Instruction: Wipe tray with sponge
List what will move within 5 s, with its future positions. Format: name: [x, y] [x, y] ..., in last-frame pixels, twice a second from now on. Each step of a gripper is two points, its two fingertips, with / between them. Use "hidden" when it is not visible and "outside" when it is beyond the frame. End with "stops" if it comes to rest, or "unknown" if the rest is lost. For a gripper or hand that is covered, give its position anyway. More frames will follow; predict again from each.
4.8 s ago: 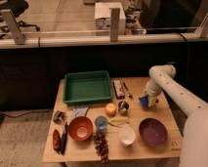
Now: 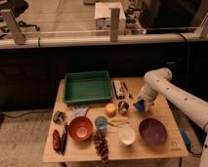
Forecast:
blue sponge: [139, 106] [138, 106] [136, 98] [135, 98] [134, 98] [133, 98] [131, 99] [130, 99] [129, 99] [127, 99] [126, 99]
robot's right gripper: [145, 107]/[141, 103] [143, 106]/[141, 103] [140, 97]/[139, 96] [132, 93]/[131, 92] [124, 91]/[123, 90] [118, 88]/[117, 88] [122, 91]/[121, 91] [122, 93]/[121, 92] [126, 94]/[125, 94] [130, 97]/[126, 94] [130, 98]/[125, 95]

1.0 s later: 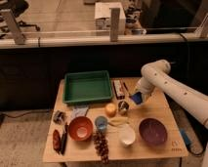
blue sponge: [136, 98] [135, 98] [134, 98] [133, 98] [131, 99] [130, 99] [129, 99] [127, 99] [126, 99] [126, 99] [120, 94]
robot's right gripper: [140, 97]/[139, 96] [132, 93]/[131, 92] [124, 91]/[123, 90] [118, 88]/[117, 88] [122, 91]/[121, 91] [122, 93]/[121, 92] [126, 94]/[125, 94] [130, 97]/[126, 94] [130, 98]/[125, 95] [129, 97]/[128, 96] [122, 90]/[121, 89]

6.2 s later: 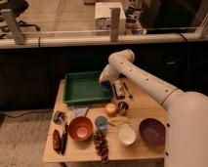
blue sponge: [105, 85] [102, 89] [101, 91] [100, 92] [97, 93] [95, 94] [100, 93] [95, 93] [98, 94] [97, 93] [93, 92]
robot's right gripper: [106, 82]/[105, 82] [103, 86]/[102, 86] [101, 89]/[100, 89] [101, 89]/[100, 89] [97, 88]/[96, 88] [96, 92]/[94, 92] [100, 90]/[99, 90] [94, 89]/[93, 89] [96, 94]/[95, 93] [99, 89]/[98, 88] [90, 90]/[89, 90]

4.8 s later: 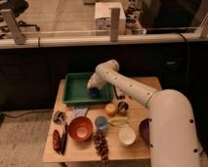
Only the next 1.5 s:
blue sponge: [93, 92] [93, 94] [96, 95] [97, 96]
robot's right gripper: [93, 88]/[92, 88] [92, 92]/[91, 92] [97, 93]/[96, 93] [97, 93]/[96, 93]

